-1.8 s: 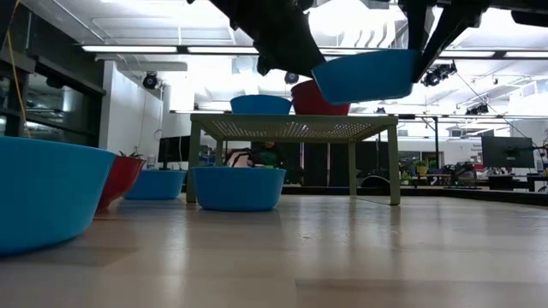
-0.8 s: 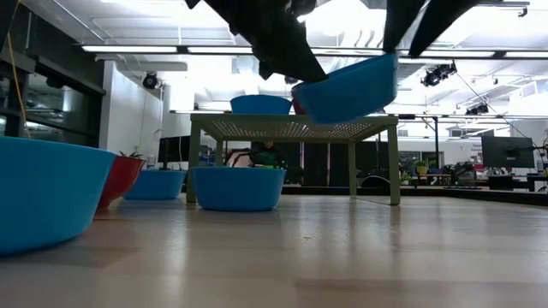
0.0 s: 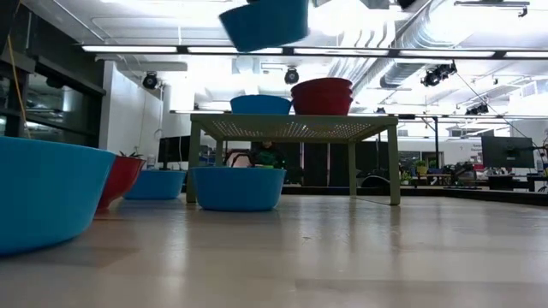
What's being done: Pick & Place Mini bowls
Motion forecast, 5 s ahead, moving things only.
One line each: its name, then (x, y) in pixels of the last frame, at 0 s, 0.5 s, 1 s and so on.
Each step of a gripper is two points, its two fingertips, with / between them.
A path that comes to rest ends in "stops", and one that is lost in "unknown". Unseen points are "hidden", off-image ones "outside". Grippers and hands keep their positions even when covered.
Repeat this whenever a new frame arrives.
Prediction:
blue plastic bowl: (266, 21) (255, 46) (255, 61) (255, 74) (259, 85) (261, 95) (259, 98) (256, 102) stops
robot's left gripper: (273, 19)/(273, 19) (255, 37)/(255, 37) (245, 59)/(245, 59) (241, 77)/(241, 77) (245, 82)/(245, 82) (250, 96)/(250, 96) (240, 100)/(240, 100) (241, 100)/(242, 99) (240, 101)/(244, 98) (223, 101)/(229, 96) (194, 101)/(199, 98)
robot's right gripper: (401, 7)/(405, 12) (403, 53)/(407, 59) (417, 73)/(417, 76) (433, 83)/(431, 88) (436, 84)/(434, 88) (436, 85)/(433, 88) (436, 85)/(433, 88) (436, 84)/(434, 88) (438, 84)/(435, 88) stops

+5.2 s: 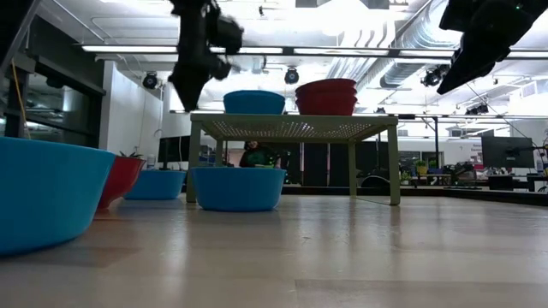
blue plastic bowl: (152, 185) (152, 185) (152, 185) (152, 185) (152, 185) (147, 185) (150, 177) (162, 141) (191, 96) (213, 67) (239, 66)
robot's left gripper: (187, 109)/(191, 108) (151, 146)/(157, 144) (129, 161)/(138, 160) (125, 173)/(134, 173) (126, 173)/(132, 173) (127, 173)/(127, 173) (130, 166)/(130, 166) (146, 131)/(146, 131) (175, 89)/(175, 89) (191, 68)/(191, 68) (220, 71)/(220, 71)

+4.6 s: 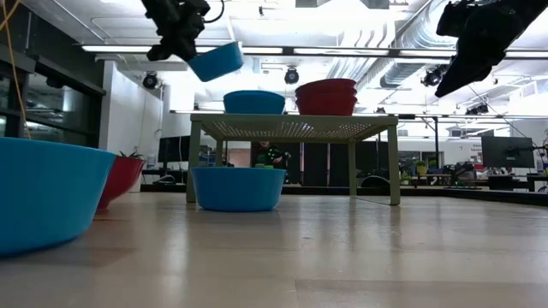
blue plastic bowl: (217, 62) (245, 68) (250, 73) (256, 79) (252, 90) (247, 99) stops
robot's left gripper: (196, 66)/(196, 66) (223, 74)/(223, 74) (230, 74)/(230, 74) (236, 86)/(236, 86) (225, 91)/(225, 91) (225, 91)/(226, 90) (231, 82)/(234, 79) (236, 72)/(236, 71) (256, 89)/(256, 89) (254, 85)/(254, 85) (217, 68)/(217, 68)

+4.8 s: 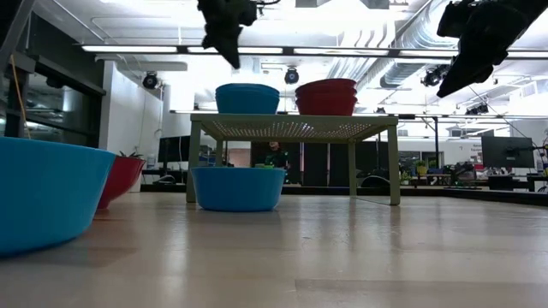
red bowl with patterned interior: (94, 181) (94, 181) (94, 181) (94, 181) (94, 181) (94, 181) (94, 181) (94, 181) (102, 175) (112, 166) (121, 157)
robot's left gripper: (237, 67)/(237, 67) (206, 52)/(206, 52) (156, 49)/(156, 49) (110, 90)/(110, 90) (96, 119)/(100, 116) (73, 152)/(83, 147) (63, 171)/(76, 167) (63, 170)/(69, 168) (71, 168)/(72, 168) (78, 168)/(79, 168) (101, 147)/(101, 147)

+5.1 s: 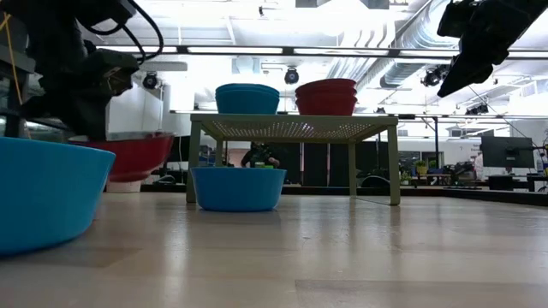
red bowl with patterned interior: (123, 156) (140, 118) (164, 77) (213, 33) (253, 15) (283, 17) (294, 17) (296, 15) (298, 13) (298, 16) (298, 18)
robot's left gripper: (106, 143)/(106, 143) (124, 127)/(124, 127) (154, 90)/(154, 90) (210, 36)/(210, 36) (233, 24)/(233, 24) (265, 12)/(265, 12) (275, 9)/(275, 9) (279, 2)/(279, 2) (279, 1)/(279, 1) outside outside
robot's right gripper: (443, 90)/(440, 96) (442, 90)/(440, 96) (435, 87)/(434, 93) (404, 53)/(404, 64) (367, 4)/(367, 17) outside/(337, 3) outside (313, 4)/(323, 6) (320, 7)/(322, 7) (319, 12)/(319, 12) (312, 19)/(317, 21)

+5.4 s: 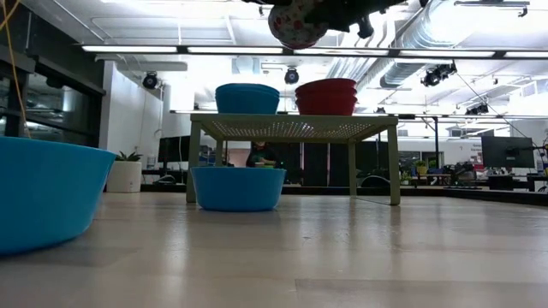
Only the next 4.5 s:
red bowl with patterned interior: (298, 20) (302, 25) (310, 32) (335, 33) (338, 45) (334, 58) (330, 70) (327, 81) (327, 85) (327, 86)
robot's left gripper: outside outside outside outside (243, 10)/(243, 11) (231, 29)/(231, 28) (213, 23)/(212, 22) stops
robot's right gripper: (305, 23)/(310, 27) (306, 32)/(307, 33) (311, 45)/(312, 46) (333, 43)/(334, 43) (337, 55)/(338, 57) (331, 70)/(332, 71) (329, 85)/(330, 86) (333, 92)/(334, 93) stops

